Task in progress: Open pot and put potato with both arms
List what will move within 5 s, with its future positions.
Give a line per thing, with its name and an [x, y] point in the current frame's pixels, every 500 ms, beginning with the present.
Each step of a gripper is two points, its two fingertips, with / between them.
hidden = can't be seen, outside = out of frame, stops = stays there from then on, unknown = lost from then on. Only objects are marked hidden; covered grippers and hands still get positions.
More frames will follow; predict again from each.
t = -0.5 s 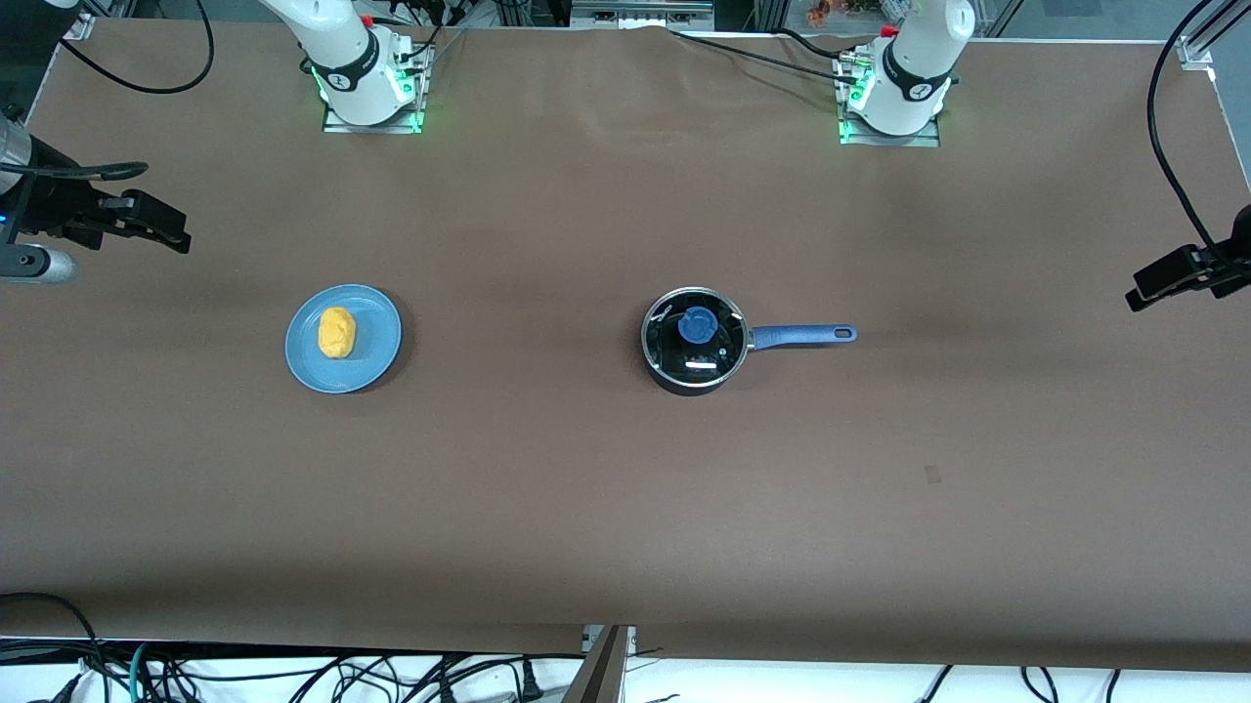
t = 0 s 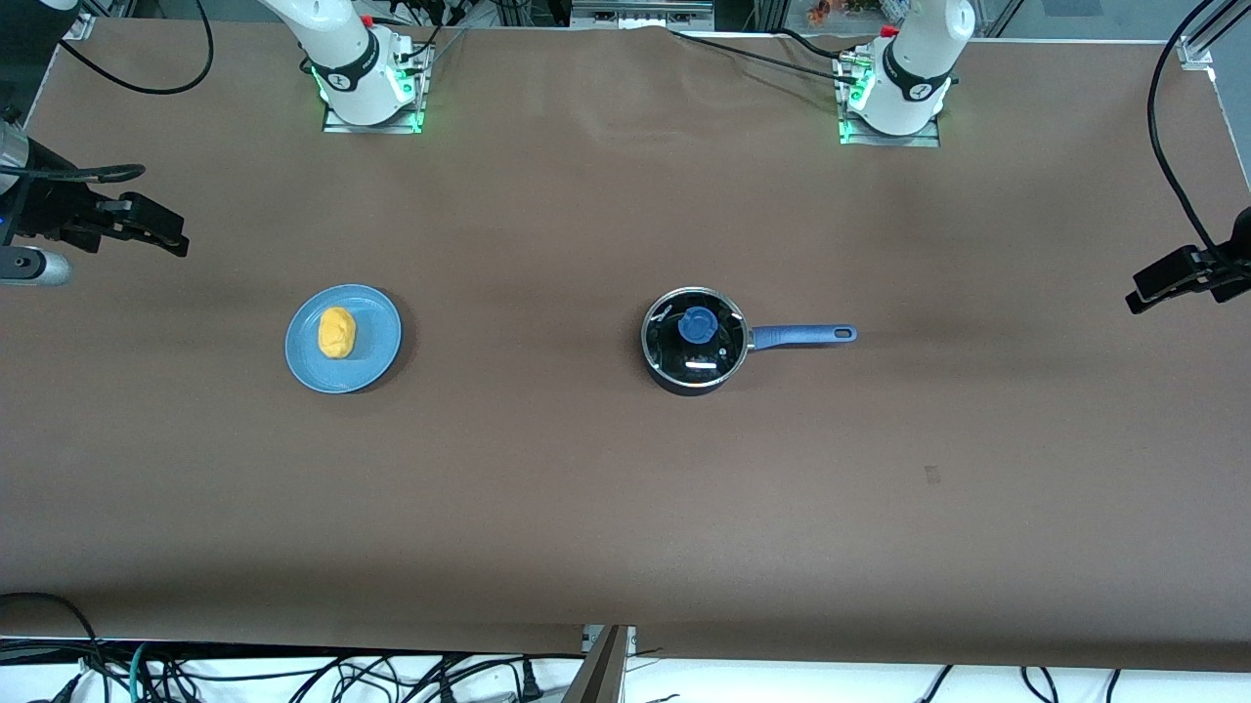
robot's left gripper: [1133, 306]/[1213, 294] [1126, 309]/[1204, 298] [1112, 319]/[1188, 310] [1111, 319]/[1188, 313] [1053, 302]/[1126, 300] [843, 305]/[910, 294] [690, 319]/[749, 311] [666, 312]/[721, 307] [663, 320]/[717, 316] [671, 325]/[717, 323] [682, 328]/[707, 327]
robot's right gripper: [102, 245]/[182, 249] [100, 251]/[180, 255] [101, 254]/[180, 258] [112, 254]/[192, 257] [163, 322]/[237, 324] [242, 369]/[304, 370] [293, 354]/[345, 358] [306, 330]/[356, 335] [314, 333]/[362, 336] [329, 338]/[356, 340] [319, 349]/[348, 351]

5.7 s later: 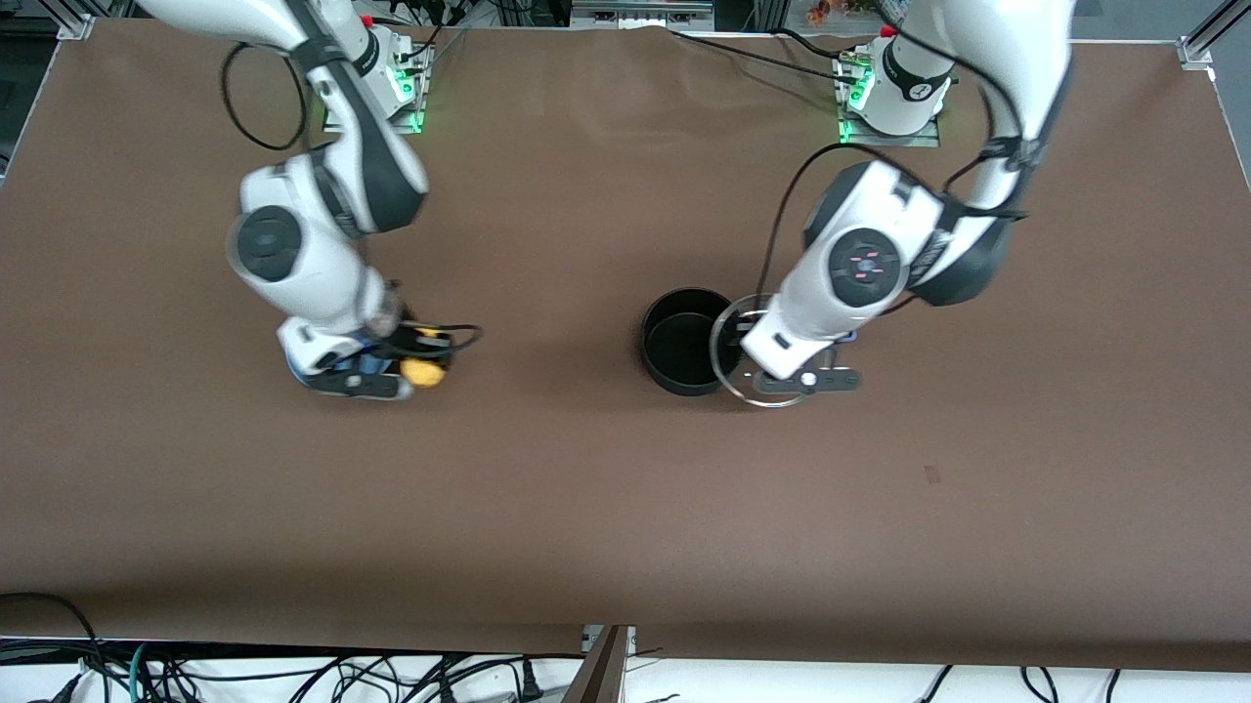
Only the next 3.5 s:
yellow potato: [424, 361] [616, 369] [675, 358] [688, 346] [709, 342] [711, 347] [712, 352] [713, 357]
glass lid with blue knob: [768, 350] [919, 350] [971, 357] [956, 380] stops
robot's left gripper: [757, 342]/[785, 341] [906, 340]/[934, 343] [967, 345]/[993, 351] [949, 370]/[976, 377] [992, 369]/[1053, 386] [1039, 329]/[1119, 355] [1048, 277]/[1131, 300] [1028, 261]/[1110, 271]
robot's right gripper: [417, 362]/[448, 365] [599, 367]/[628, 377] [663, 359]/[691, 366] [677, 344]/[706, 351] [643, 344]/[693, 358] [503, 376]/[563, 387] [252, 373]/[323, 368] [125, 285]/[206, 279]

